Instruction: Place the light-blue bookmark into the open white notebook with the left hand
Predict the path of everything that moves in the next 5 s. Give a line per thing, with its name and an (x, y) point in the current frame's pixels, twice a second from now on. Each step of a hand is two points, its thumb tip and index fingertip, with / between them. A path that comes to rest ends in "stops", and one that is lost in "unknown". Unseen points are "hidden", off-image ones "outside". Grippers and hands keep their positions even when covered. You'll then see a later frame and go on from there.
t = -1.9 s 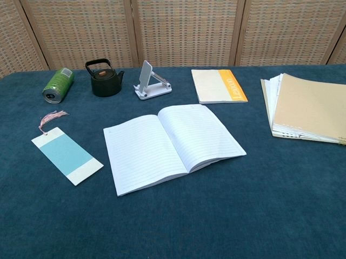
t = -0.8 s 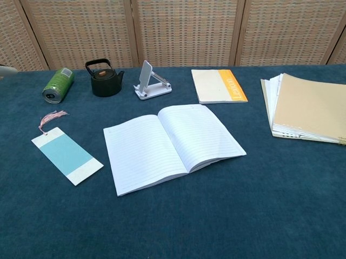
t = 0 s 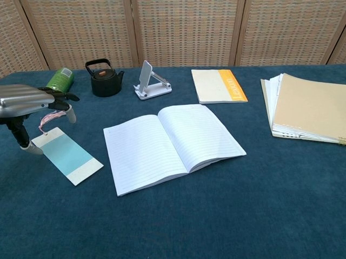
light-blue bookmark with pink tassel: (66, 154) (66, 154) (66, 154) (66, 154) (65, 155) (63, 155) (67, 141) (95, 132) (134, 128) (148, 133) (159, 137)
left robot hand: (42, 153)/(74, 122) (42, 161)/(74, 133) (51, 166)/(81, 139) (54, 169)/(84, 141) (55, 169)/(81, 144) (53, 169)/(78, 146) (55, 156)/(82, 132) (81, 144)/(110, 122) (120, 138)/(148, 119) (134, 143)/(161, 124) (144, 146)/(170, 129)

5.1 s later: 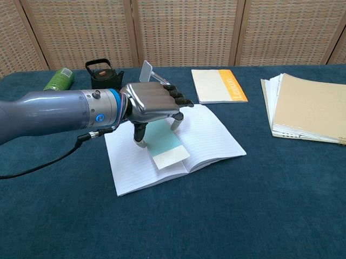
light-blue bookmark with pink tassel: (161, 138) (160, 143) stops
left robot hand: (145, 147)/(172, 129) (150, 149)/(188, 128) (149, 142)/(196, 106) (141, 131)/(178, 119) (136, 140)/(168, 137) (133, 149)/(162, 150) (132, 145)/(160, 146) (130, 145)/(158, 145) (134, 148)/(160, 149) (137, 147)/(163, 147) (117, 138)/(144, 122)

